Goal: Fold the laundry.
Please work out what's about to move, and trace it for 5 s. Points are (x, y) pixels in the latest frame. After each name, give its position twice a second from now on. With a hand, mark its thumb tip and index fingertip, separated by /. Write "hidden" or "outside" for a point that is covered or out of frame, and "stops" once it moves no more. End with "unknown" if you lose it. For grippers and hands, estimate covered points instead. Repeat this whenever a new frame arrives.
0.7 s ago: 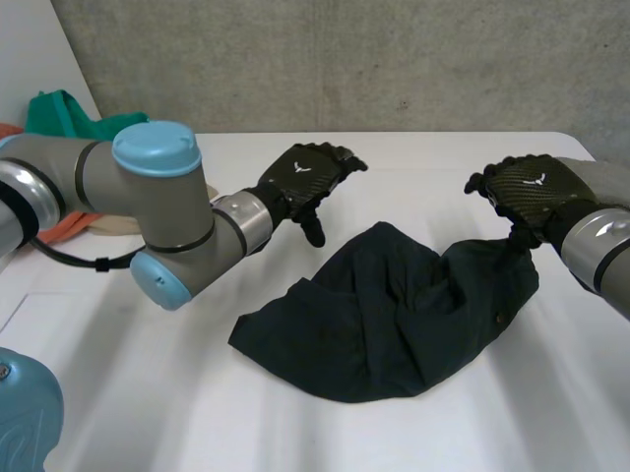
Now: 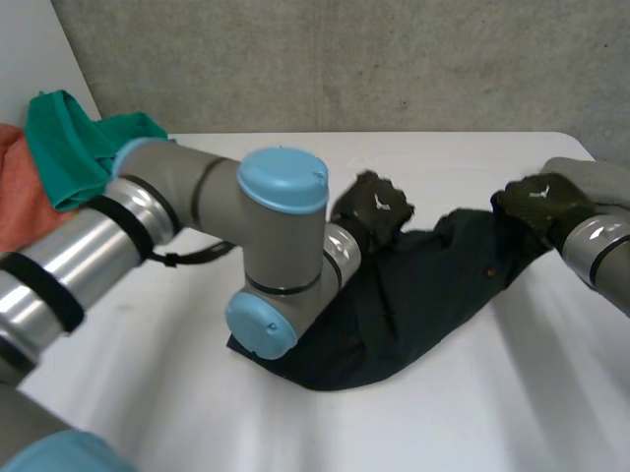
dark shorts: (386, 297) (361, 266) (344, 122) (348, 89) (361, 181) (374, 273) (372, 304) (360, 298) (353, 309) (356, 328) (359, 347)
left gloved robot hand: (396, 242)/(409, 214) (282, 196)/(296, 167) outside outside outside (307, 236)/(320, 218) (278, 235)/(288, 216) (239, 232)/(248, 208) (242, 240)/(256, 207) (259, 327)/(266, 298) (276, 415)/(276, 388)
right gloved robot hand: (506, 231)/(493, 203) (460, 173)/(445, 146) outside outside outside (479, 327)/(468, 305) (475, 325)/(464, 303) (470, 319)/(459, 298) (472, 317)/(460, 292) (477, 348)/(467, 323) (482, 379)/(474, 354)

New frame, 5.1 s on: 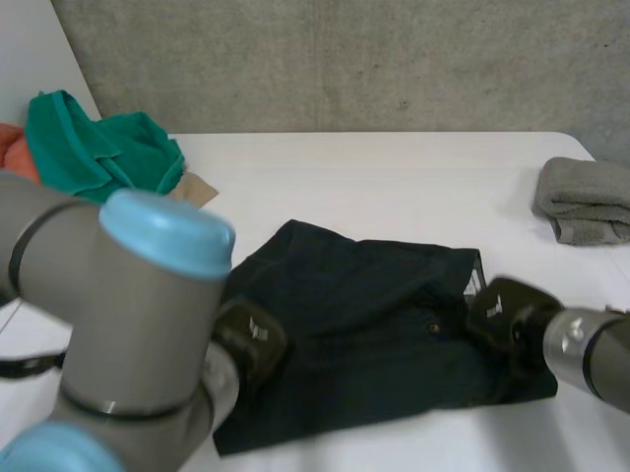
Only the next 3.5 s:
dark shorts: (359, 334) (379, 172) (346, 128) (354, 201) (359, 259) (356, 256) (355, 260) (359, 267)
left gloved robot hand: (281, 354)/(280, 329) (287, 84)/(297, 44) (271, 128)/(280, 87) (268, 237)/(272, 205) (267, 323)/(266, 292) (270, 318)/(270, 270) (271, 331)/(277, 305) (268, 336)/(270, 311)
right gloved robot hand: (478, 336)/(469, 313) (495, 84)/(485, 47) (465, 116)/(450, 77) (470, 212)/(455, 177) (472, 289)/(456, 259) (461, 287)/(446, 261) (470, 285)/(455, 258) (479, 310)/(467, 285)

